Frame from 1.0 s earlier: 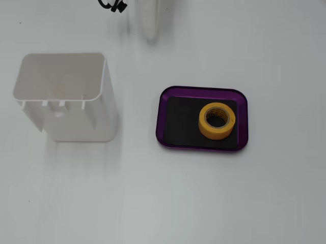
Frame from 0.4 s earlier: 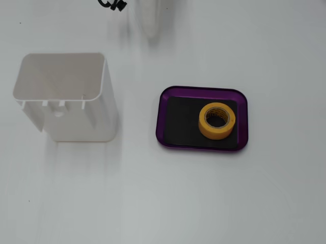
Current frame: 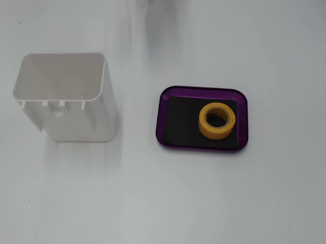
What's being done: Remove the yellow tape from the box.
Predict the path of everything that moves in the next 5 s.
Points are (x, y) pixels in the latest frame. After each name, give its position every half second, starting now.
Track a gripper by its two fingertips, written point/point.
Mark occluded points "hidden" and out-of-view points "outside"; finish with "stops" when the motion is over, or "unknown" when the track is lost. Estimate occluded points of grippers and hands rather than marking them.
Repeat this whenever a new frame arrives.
yellow tape roll: (217, 121) (217, 121) (217, 121) (217, 121) (217, 121) (215, 117) (214, 104) (212, 67) (167, 7) (166, 32) (167, 44)
white robot gripper: outside (180, 32)/(179, 34) (188, 79)/(187, 78) (198, 90)/(197, 85) (215, 103)/(211, 91) (214, 113)/(210, 98) (211, 98)/(210, 92) (219, 76)/(216, 72) outside (165, 29)/(165, 26) (166, 40)/(166, 35)

